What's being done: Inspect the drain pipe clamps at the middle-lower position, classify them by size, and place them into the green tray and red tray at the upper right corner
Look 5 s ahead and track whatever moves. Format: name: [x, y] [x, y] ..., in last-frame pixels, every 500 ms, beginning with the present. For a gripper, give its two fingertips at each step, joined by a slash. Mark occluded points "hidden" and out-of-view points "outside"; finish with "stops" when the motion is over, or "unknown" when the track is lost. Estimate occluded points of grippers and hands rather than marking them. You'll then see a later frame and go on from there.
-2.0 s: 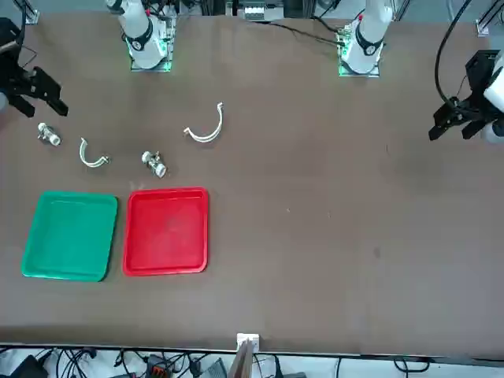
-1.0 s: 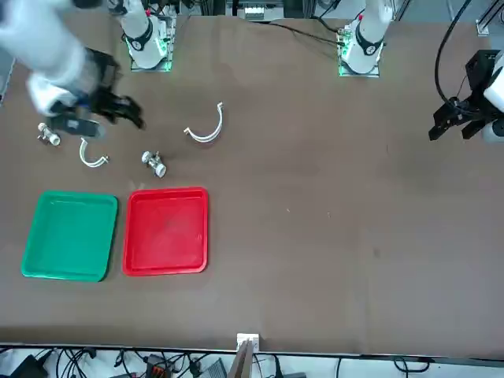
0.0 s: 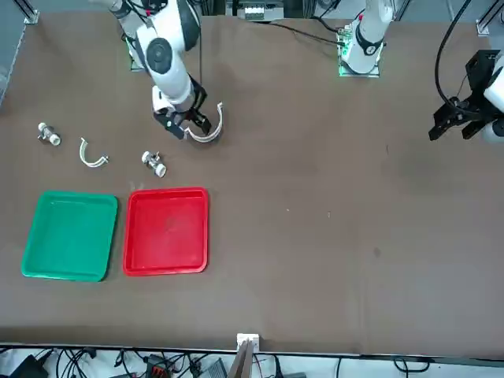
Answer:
large white pipe clamp: [206, 124] [206, 124] [206, 124] [206, 124] [204, 130] [191, 143] [166, 167] [153, 190] [154, 205] [157, 216] [157, 217]
left gripper: [208, 133]/[189, 132] [216, 137]/[199, 133] [218, 139]/[204, 133] [219, 141]/[206, 134] [215, 143]/[209, 139] [204, 156]/[198, 152] [179, 181]/[172, 177] [166, 206]/[160, 202] [169, 223]/[162, 219] [172, 237]/[160, 230] [163, 231]/[146, 223]

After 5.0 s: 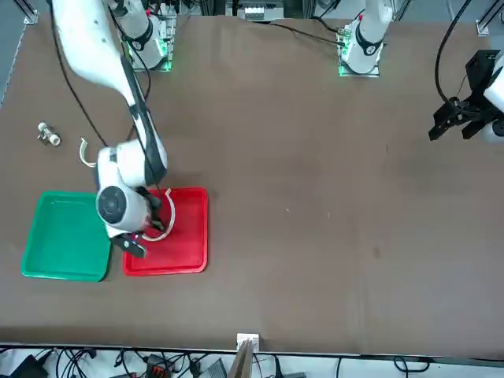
small white pipe clamp: [93, 154] hidden [93, 154] [93, 154] [93, 154] [93, 154] [93, 154] [91, 152] [74, 169] [61, 198] [72, 221]
left gripper: [163, 231]/[146, 223] [133, 188]/[108, 187] [109, 158]/[87, 164] [97, 144]/[82, 158] [93, 151]/[81, 161] [94, 154]/[83, 164] [91, 158]/[86, 163] [89, 157]/[83, 161] [69, 173]/[64, 178] [54, 204]/[50, 209] [66, 228]/[61, 233]

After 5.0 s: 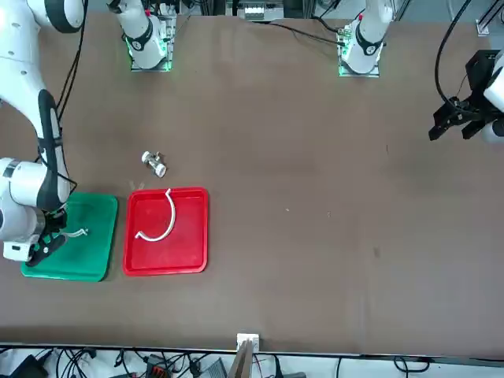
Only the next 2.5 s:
left gripper: [66, 228]/[61, 233] [69, 224]/[57, 240] [48, 219]/[18, 233] [43, 185]/[9, 192] [54, 143]/[19, 146] [56, 126]/[22, 128]

